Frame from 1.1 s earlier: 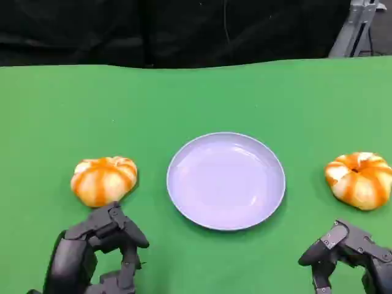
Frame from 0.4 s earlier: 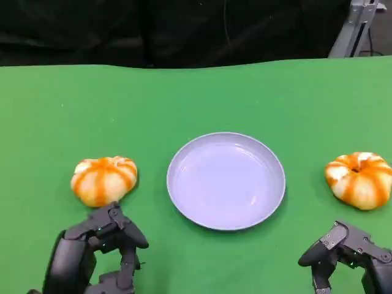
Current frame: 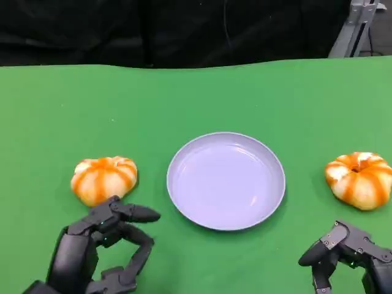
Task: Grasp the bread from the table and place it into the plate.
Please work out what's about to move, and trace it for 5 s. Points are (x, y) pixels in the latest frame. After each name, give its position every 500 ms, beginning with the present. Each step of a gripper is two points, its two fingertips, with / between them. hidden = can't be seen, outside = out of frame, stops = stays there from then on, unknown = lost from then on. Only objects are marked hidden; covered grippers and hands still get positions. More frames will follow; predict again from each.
orange striped bread roll: (104, 181) (104, 181) (104, 181) (106, 179) (112, 176) (131, 164) (171, 150) (213, 160) (231, 176) (233, 183) (235, 191)
left gripper: (151, 241)/(159, 216) (134, 225)/(135, 155) (124, 209)/(130, 152) (117, 197)/(126, 159) (122, 193)/(132, 163) (140, 183)/(149, 154) (177, 168)/(188, 139) (212, 175)/(232, 141) (211, 189)/(239, 143) (191, 199)/(213, 158) (172, 209)/(186, 172)

